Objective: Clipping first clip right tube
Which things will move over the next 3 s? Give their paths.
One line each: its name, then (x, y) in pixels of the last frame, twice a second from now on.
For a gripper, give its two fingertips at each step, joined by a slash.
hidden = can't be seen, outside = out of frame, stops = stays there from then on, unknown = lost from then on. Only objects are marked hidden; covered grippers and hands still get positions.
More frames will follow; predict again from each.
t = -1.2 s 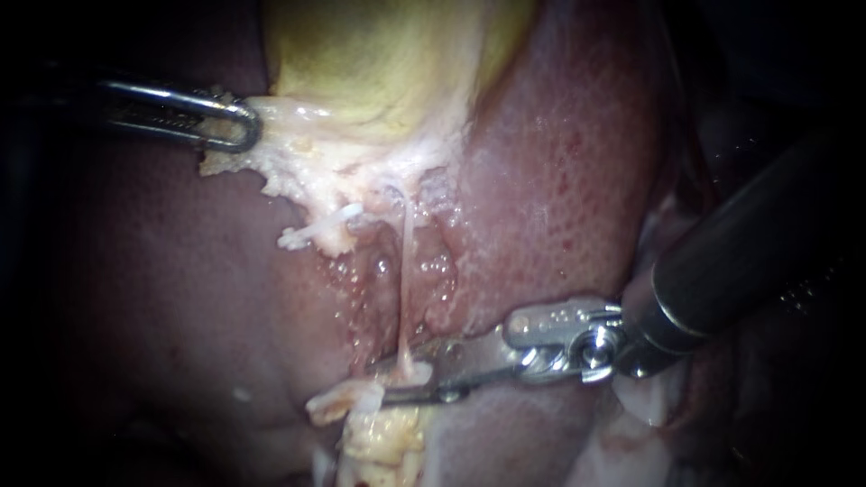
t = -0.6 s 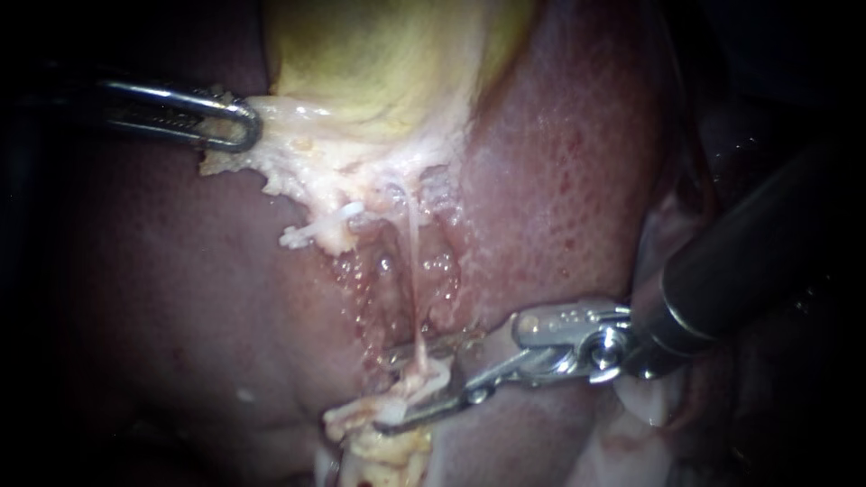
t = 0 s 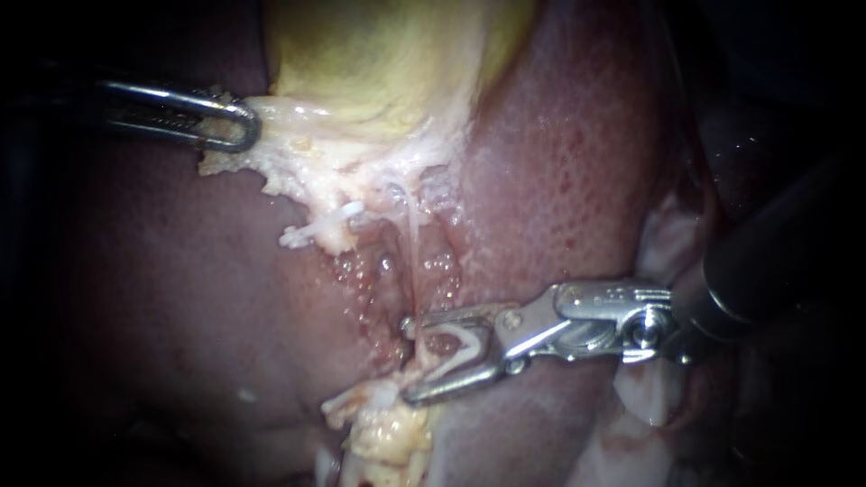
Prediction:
white surgical clip: (447, 353) (428, 355) (412, 360) (407, 372) (402, 374) (398, 368) (395, 364)
right gripper: (405, 325)/(405, 398) (383, 329)/(383, 401) (364, 335)/(365, 407) (356, 349)/(363, 419) (351, 357)/(358, 412) (346, 361)/(351, 392) (344, 364)/(346, 380)

